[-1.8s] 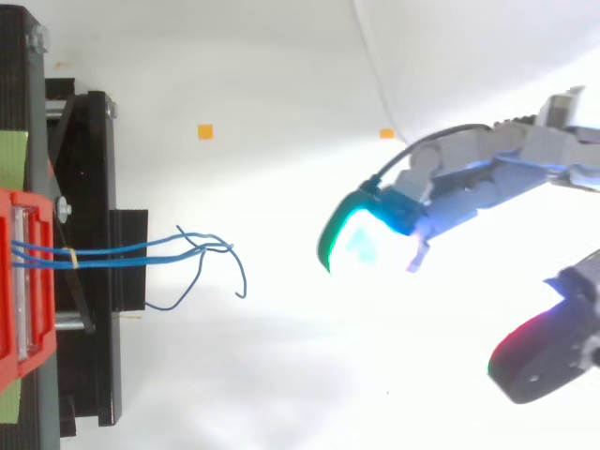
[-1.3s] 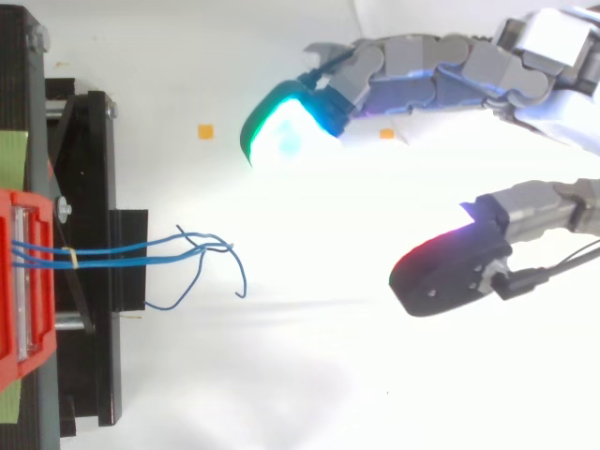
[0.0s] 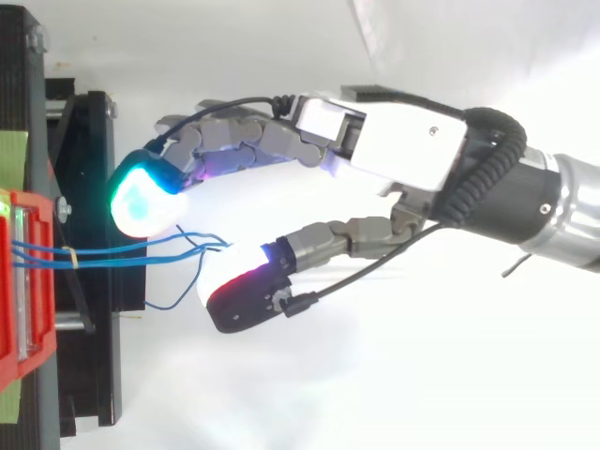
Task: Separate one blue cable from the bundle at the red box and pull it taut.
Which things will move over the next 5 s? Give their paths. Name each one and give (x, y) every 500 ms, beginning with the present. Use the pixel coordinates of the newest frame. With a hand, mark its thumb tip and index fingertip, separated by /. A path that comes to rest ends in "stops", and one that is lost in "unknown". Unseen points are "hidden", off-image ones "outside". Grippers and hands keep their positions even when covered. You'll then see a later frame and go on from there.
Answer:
blue cable: (141, 259) (141, 259) (141, 259) (141, 259) (141, 259) (141, 259) (141, 259) (141, 262) (142, 276) stops
blue cable: (139, 265) (139, 265) (139, 265) (139, 265) (139, 265) (139, 265) (139, 265) (139, 269) (138, 284) stops
robot hand with glowing fingertips: (203, 301)/(131, 232) (195, 296)/(116, 238) (186, 292)/(100, 245) (186, 288)/(101, 251) (187, 285)/(103, 256) (182, 285)/(104, 263) (172, 288)/(106, 269) (163, 293)/(109, 279) (159, 305)/(112, 297) (155, 304)/(110, 299) (153, 318)/(104, 310)

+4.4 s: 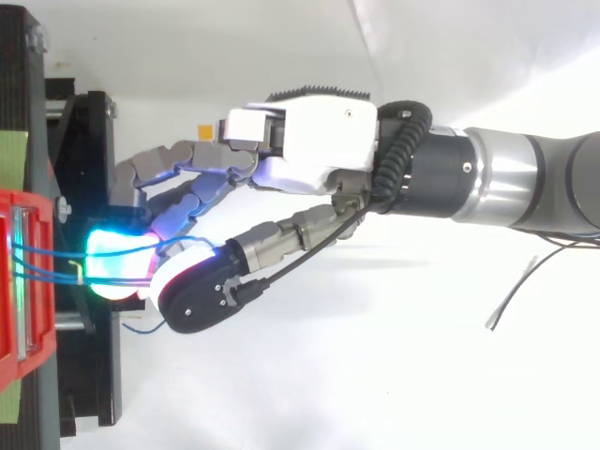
blue cable: (152, 247) (151, 247) (154, 242) (157, 237) (158, 241) (158, 239) (162, 231) (165, 224) (168, 218) (167, 222) (167, 225)
blue cable: (142, 279) (142, 279) (148, 279) (153, 280) (153, 289) (156, 290) (161, 282) (167, 275) (171, 270) (169, 274) (168, 279)
blue cable: (137, 286) (138, 285) (142, 285) (149, 288) (149, 295) (151, 297) (156, 290) (162, 283) (165, 279) (161, 284) (157, 289)
robot hand with glowing fingertips: (156, 301)/(112, 296) (153, 315)/(105, 308) (143, 311)/(100, 312) (138, 300)/(101, 315) (148, 313)/(113, 323) (164, 330)/(130, 327) (160, 318)/(134, 321) (157, 306)/(137, 315) (156, 300)/(140, 311) (168, 321)/(144, 312) (180, 341)/(147, 313)

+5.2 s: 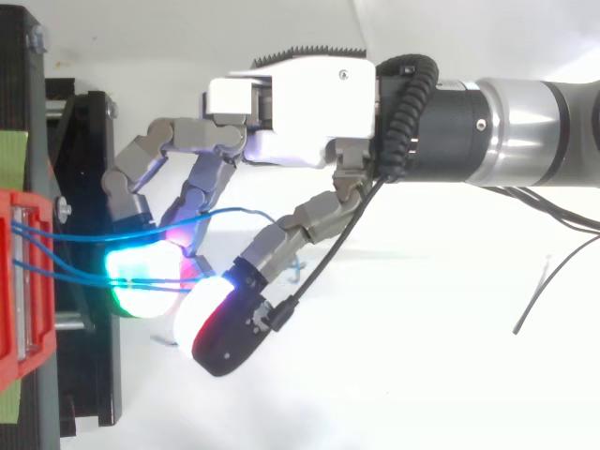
blue cable: (167, 227) (168, 226) (168, 220) (167, 228) (165, 235) (165, 238) (165, 235) (165, 236) (170, 242) (174, 236) (175, 220)
blue cable: (167, 280) (169, 278) (175, 280) (174, 283) (174, 285) (173, 287) (167, 301) (163, 305) (155, 312) (148, 313) (146, 307)
blue cable: (156, 291) (170, 290) (163, 296) (153, 308) (143, 320) (138, 323) (139, 322) (140, 321) (136, 322) (135, 319) (138, 312)
robot hand with glowing fingertips: (185, 350)/(148, 313) (161, 314)/(149, 314) (164, 333)/(157, 315) (156, 309)/(154, 316) (149, 286)/(151, 318) (139, 283)/(151, 319) (169, 322)/(155, 310) (164, 291)/(162, 301) (165, 269)/(181, 297) (174, 260)/(184, 282) (172, 233)/(172, 258)

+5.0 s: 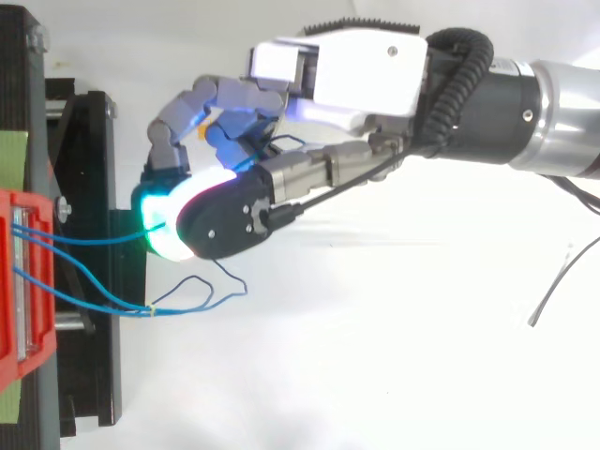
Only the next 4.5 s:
blue cable: (175, 220) (175, 212) (174, 205) (182, 233) (196, 286) (239, 287) (251, 287) (251, 294) stops
blue cable: (146, 307) (146, 307) (145, 307) (143, 312) (140, 321) (133, 308) (132, 301) (133, 298) (132, 307) (132, 307)
blue cable: (138, 312) (137, 313) (137, 313) (135, 318) (131, 326) (121, 348) (113, 366) stops
robot hand with glowing fingertips: (172, 233)/(172, 258) (166, 231)/(162, 244) (159, 229)/(153, 230) (177, 259)/(171, 252) (210, 310)/(206, 298) (321, 310)/(313, 298) (358, 314)/(345, 303) (359, 323)/(343, 307) stops

